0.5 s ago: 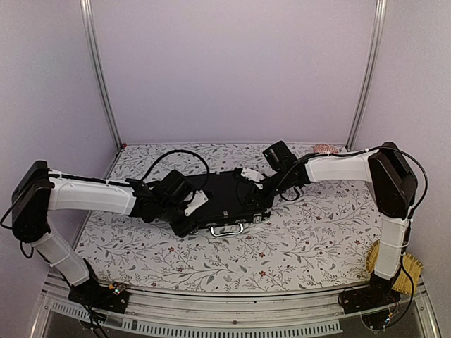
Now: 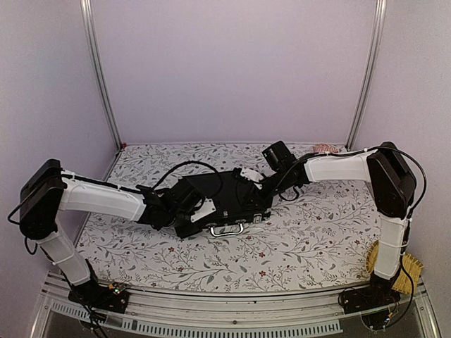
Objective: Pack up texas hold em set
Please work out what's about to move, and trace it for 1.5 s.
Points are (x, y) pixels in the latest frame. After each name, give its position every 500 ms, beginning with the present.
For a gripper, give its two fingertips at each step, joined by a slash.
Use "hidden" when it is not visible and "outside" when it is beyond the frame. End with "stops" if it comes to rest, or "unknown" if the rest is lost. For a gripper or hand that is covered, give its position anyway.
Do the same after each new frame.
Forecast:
left gripper: (200, 229)/(185, 237) (203, 230)/(187, 237) (202, 230)/(185, 238) (198, 185)/(186, 200)
right gripper: (244, 203)/(252, 207) (243, 203)/(251, 207) (246, 201)/(254, 206) (271, 164)/(292, 176)

